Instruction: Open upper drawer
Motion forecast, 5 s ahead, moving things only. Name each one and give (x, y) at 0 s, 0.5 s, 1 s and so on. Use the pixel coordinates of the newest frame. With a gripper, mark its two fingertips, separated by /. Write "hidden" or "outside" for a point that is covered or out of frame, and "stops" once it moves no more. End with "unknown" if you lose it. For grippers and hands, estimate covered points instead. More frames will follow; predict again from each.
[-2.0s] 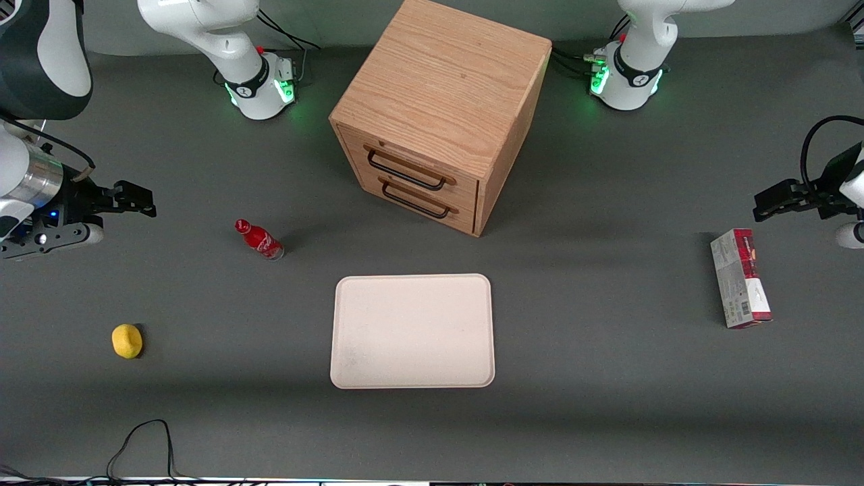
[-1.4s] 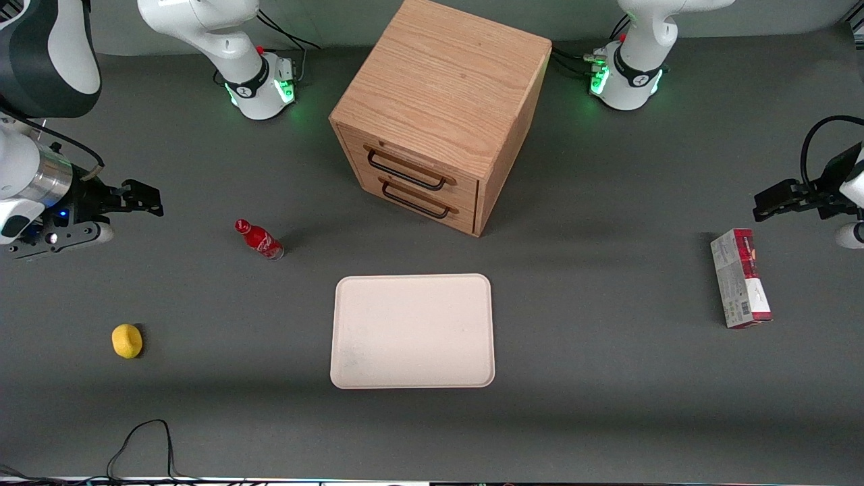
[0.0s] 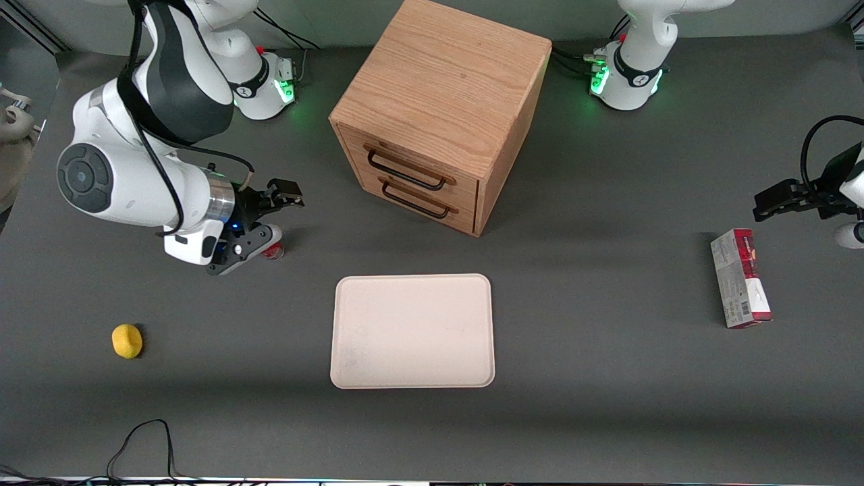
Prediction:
wooden upper drawer with black handle: (435, 111) (435, 111) (435, 111) (435, 111) (435, 111) (435, 111) (435, 111) (435, 111) (432, 117) (428, 125) (423, 136)
gripper: (265, 227)/(301, 203) (320, 212)/(352, 182) (356, 209)/(379, 173) (376, 208)/(394, 170) (384, 203)/(400, 165) (387, 203)/(402, 164) (389, 205)/(402, 165) (391, 210)/(404, 172) (391, 211)/(404, 172) (387, 219)/(400, 180) (379, 239)/(393, 201)

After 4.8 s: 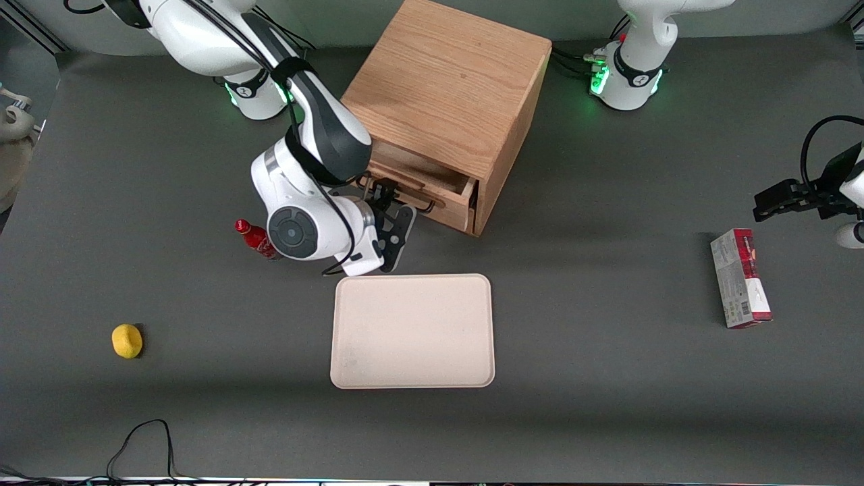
wooden upper drawer with black handle: (425, 131) (417, 147) (413, 155) (410, 161) (407, 168) (403, 176) (399, 184) (394, 194) (388, 204) (383, 215) (381, 219)
gripper: (382, 233)/(396, 195) (377, 248)/(392, 210) (372, 255)/(387, 216) (364, 261)/(380, 222) (356, 271)/(372, 233) (349, 279)/(366, 241) (346, 292)/(365, 253) (346, 300)/(366, 261) (333, 315)/(354, 278) (325, 325)/(348, 288) (320, 329)/(343, 292)

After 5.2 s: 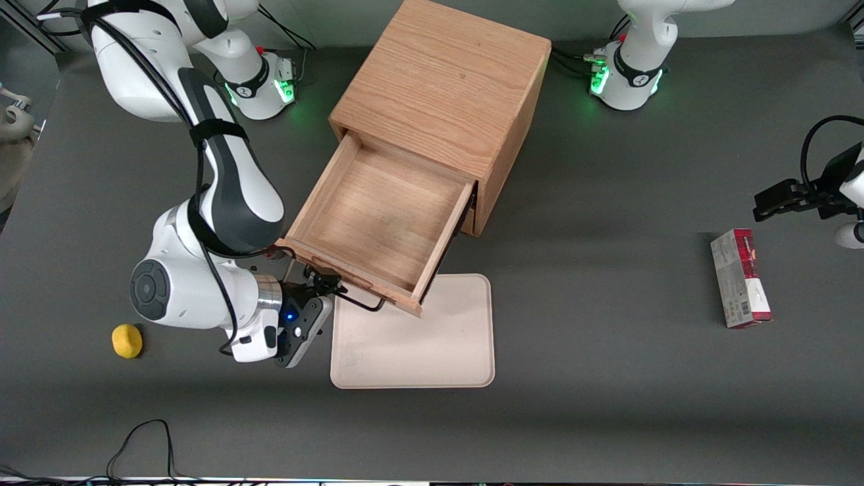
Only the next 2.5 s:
gripper: (321, 328)/(344, 291) (323, 316)/(344, 277) (312, 305)/(333, 263) (251, 293)/(278, 249) (159, 267)/(196, 231) (138, 219)/(183, 202)

